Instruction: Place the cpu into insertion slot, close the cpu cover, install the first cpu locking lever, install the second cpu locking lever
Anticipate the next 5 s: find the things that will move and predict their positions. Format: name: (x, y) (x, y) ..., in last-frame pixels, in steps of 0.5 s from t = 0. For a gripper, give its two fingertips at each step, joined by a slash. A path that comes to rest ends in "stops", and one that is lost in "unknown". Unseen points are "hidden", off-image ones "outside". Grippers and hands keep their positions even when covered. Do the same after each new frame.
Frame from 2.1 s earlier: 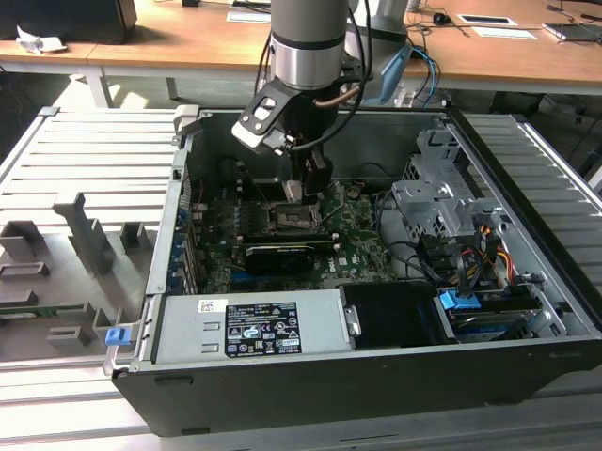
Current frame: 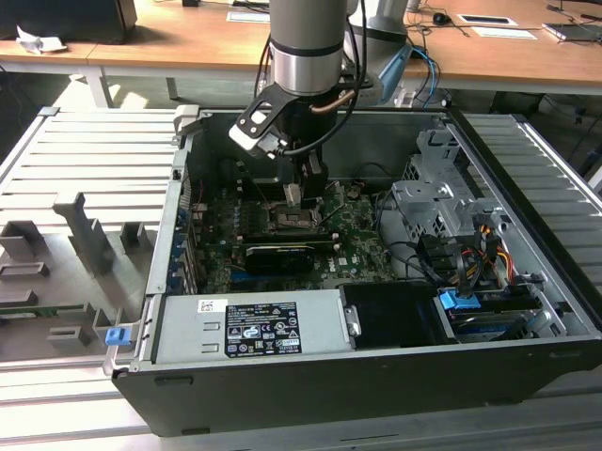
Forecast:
silver CPU chip: (297, 194) (297, 194) (297, 195) (296, 199) (294, 202) (293, 203) stops
gripper: (307, 210)/(301, 189) (307, 211)/(301, 190) (307, 212)/(301, 191) (305, 216)/(299, 195) (301, 220)/(297, 199) (300, 220)/(296, 199) (299, 221)/(295, 200) stops

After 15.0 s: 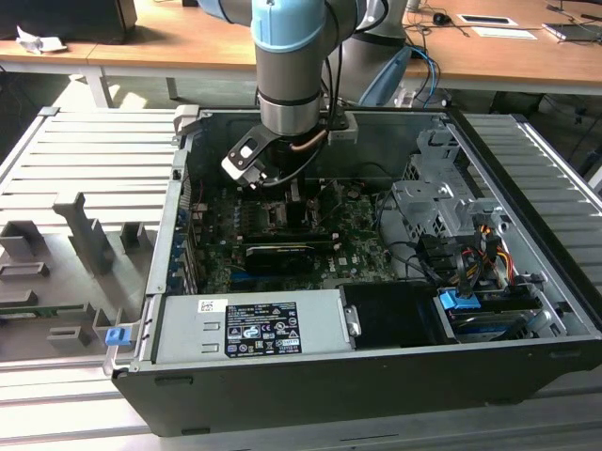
gripper: (294, 230)/(291, 210) (294, 230)/(291, 210) (294, 230)/(292, 211) (294, 231)/(292, 211) (294, 231)/(292, 211) (296, 231)/(294, 208) (297, 230)/(295, 207) (297, 229)/(295, 206) (298, 226)/(295, 203) (297, 221)/(296, 206) (297, 212)/(297, 211)

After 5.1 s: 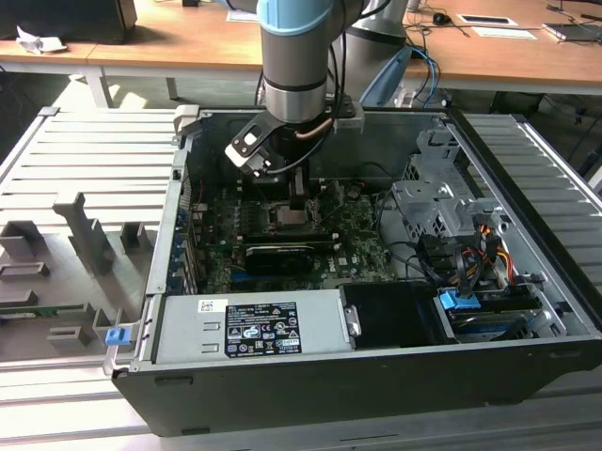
gripper: (297, 212)/(297, 211) (297, 210)/(297, 210) (297, 209)/(297, 209) (297, 209)/(297, 208) (297, 207)/(297, 207) (298, 208)/(298, 207) (299, 204)/(299, 204) (300, 196)/(300, 195) (302, 195)/(302, 195) stops

